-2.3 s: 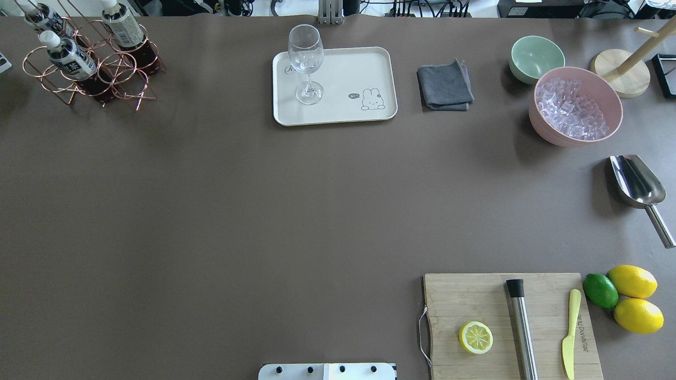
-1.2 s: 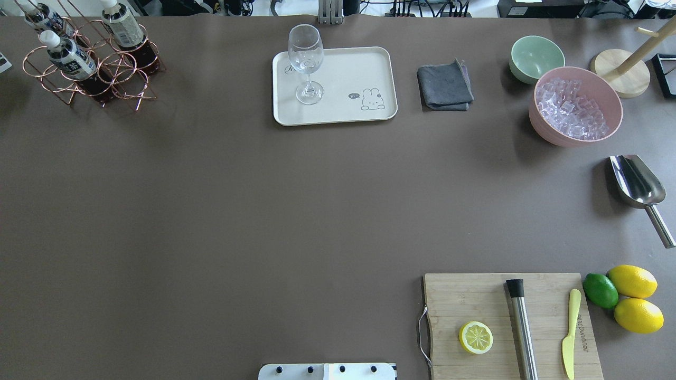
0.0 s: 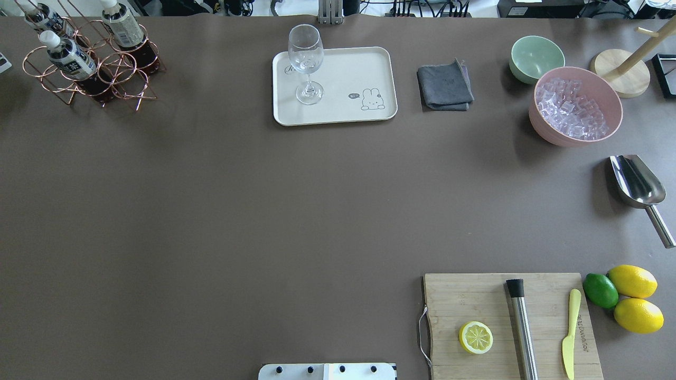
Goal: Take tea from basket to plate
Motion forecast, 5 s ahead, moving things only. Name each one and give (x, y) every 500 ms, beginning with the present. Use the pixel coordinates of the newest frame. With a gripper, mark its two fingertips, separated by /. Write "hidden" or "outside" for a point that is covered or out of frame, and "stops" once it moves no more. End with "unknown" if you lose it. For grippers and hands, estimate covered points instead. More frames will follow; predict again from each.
copper wire basket: (90, 58) (77, 56) (78, 62) (64, 58) (67, 74) (74, 94) (67, 124) (98, 101) (114, 125) (162, 164) (185, 215)
tea bottle with white cap: (130, 37) (114, 28) (120, 32) (106, 27) (108, 41) (115, 61) (114, 92) (142, 68) (164, 94) (207, 129) (233, 179)
tea bottle with white cap: (78, 68) (71, 66) (70, 65) (51, 62) (52, 81) (57, 106) (48, 133) (87, 116) (110, 141) (159, 180) (188, 230)
tea bottle with white cap: (55, 32) (32, 39) (34, 36) (13, 32) (11, 46) (15, 63) (9, 86) (43, 68) (61, 93) (108, 137) (133, 194)
robot's left gripper: outside outside outside outside outside outside outside outside (15, 25)/(14, 39) (91, 95)/(92, 109) (141, 139)/(143, 152)

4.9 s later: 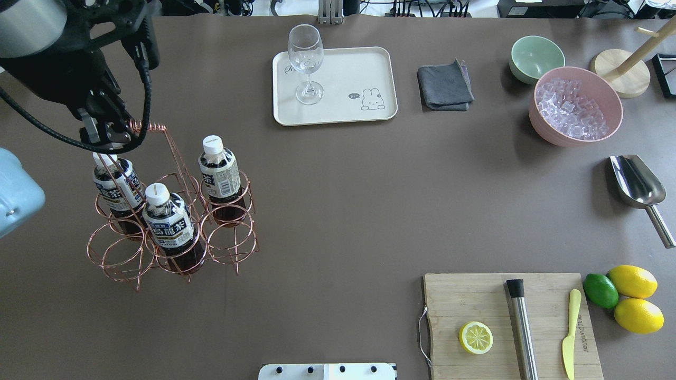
copper wire basket: (171, 214) (243, 219) (264, 229) (282, 240) (305, 257) (305, 272) (292, 280) stops
tea bottle with white cap: (223, 180) (273, 172) (292, 180) (309, 190) (333, 206) (338, 223) (331, 233) stops
tea bottle with white cap: (175, 229) (242, 232) (264, 243) (283, 255) (308, 271) (311, 287) (301, 295) stops
tea bottle with white cap: (120, 191) (187, 208) (208, 220) (226, 233) (245, 248) (246, 258) (238, 262) stops
robot's left gripper: (131, 129)/(133, 143) (173, 171)/(176, 184) (205, 193)/(209, 206) (231, 209)/(236, 222) (267, 229)/(273, 242) (282, 234)/(288, 247) (290, 230)/(296, 243) stops
robot's right gripper: outside outside outside outside outside outside outside (557, 118)/(612, 120) (470, 128)/(523, 142) (380, 158)/(431, 175) (334, 181)/(382, 198)

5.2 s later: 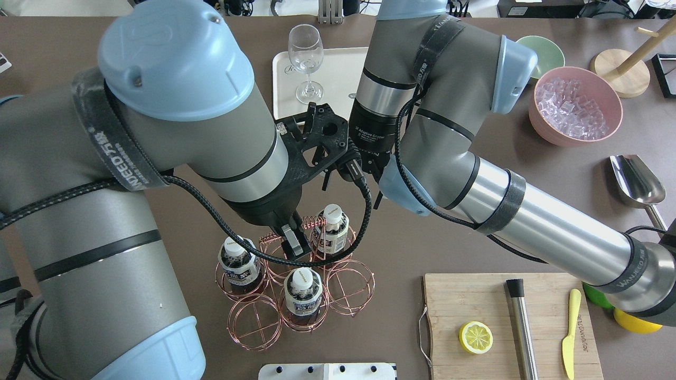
copper wire basket: (294, 282) (294, 282) (294, 282) (294, 282) (292, 279) (293, 279) (292, 272) (320, 218) (296, 209) (240, 140) (158, 121)
tea bottle with white cap: (333, 233) (333, 233) (335, 234) (336, 226) (347, 165) (354, 104) (367, 64) (378, 55) (373, 56) (368, 61) (368, 63)
tea bottle with white cap: (303, 296) (303, 296) (303, 296) (303, 295) (301, 294) (302, 294) (301, 287) (323, 236) (303, 224) (252, 154) (169, 132)
tea bottle with white cap: (241, 265) (241, 265) (241, 265) (241, 265) (240, 262) (241, 263) (240, 258) (258, 211) (237, 206) (187, 147) (105, 121)
robot's left gripper: (293, 228)/(299, 241) (294, 228)/(300, 241) (294, 228)/(300, 240) (294, 228)/(300, 240) (294, 227)/(300, 240) (294, 227)/(300, 240) (291, 217)/(297, 230) (284, 195)/(291, 208) (257, 158)/(265, 170) (177, 90)/(187, 101) (98, 31)/(108, 41)
robot's right gripper: (328, 190)/(375, 206) (318, 211)/(360, 225) (325, 215)/(349, 223) (326, 212)/(343, 219) (342, 156)/(360, 165) (354, 70)/(371, 81) (375, 24)/(391, 33) (384, 23)/(400, 28) (373, 30)/(388, 32) (368, 39)/(382, 39) (366, 42)/(381, 42)

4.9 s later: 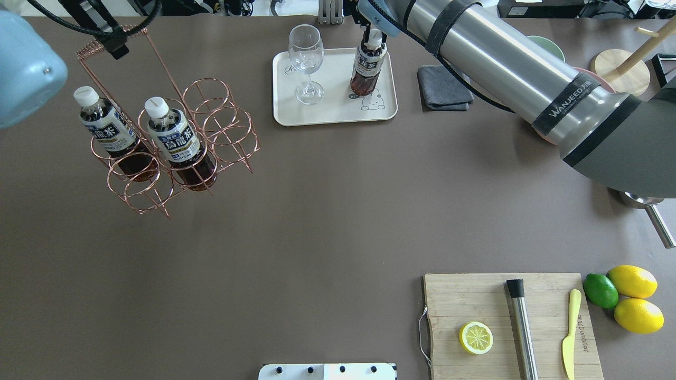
copper wire basket: (169, 132) (113, 76) (98, 43) (94, 37) (92, 41) (98, 48) (104, 54) (112, 53) (116, 52) stops
tea bottle with white cap: (181, 145) (121, 82) (96, 48) (87, 43) (85, 47) (91, 52) (96, 56) (104, 56) (108, 55) (110, 57) (111, 61)
tea bottle with white cap: (116, 133) (60, 70) (49, 31) (47, 22) (48, 24) (57, 27) (66, 29) (73, 28) (76, 27) (79, 29) (81, 32)
robot's left gripper: (115, 44)/(124, 55) outside outside outside outside outside outside outside outside outside outside
robot's right gripper: (366, 41)/(381, 41) (358, 37)/(386, 36) (356, 23)/(401, 23) (439, 61)/(487, 58) (587, 116)/(634, 106) outside outside outside outside outside outside

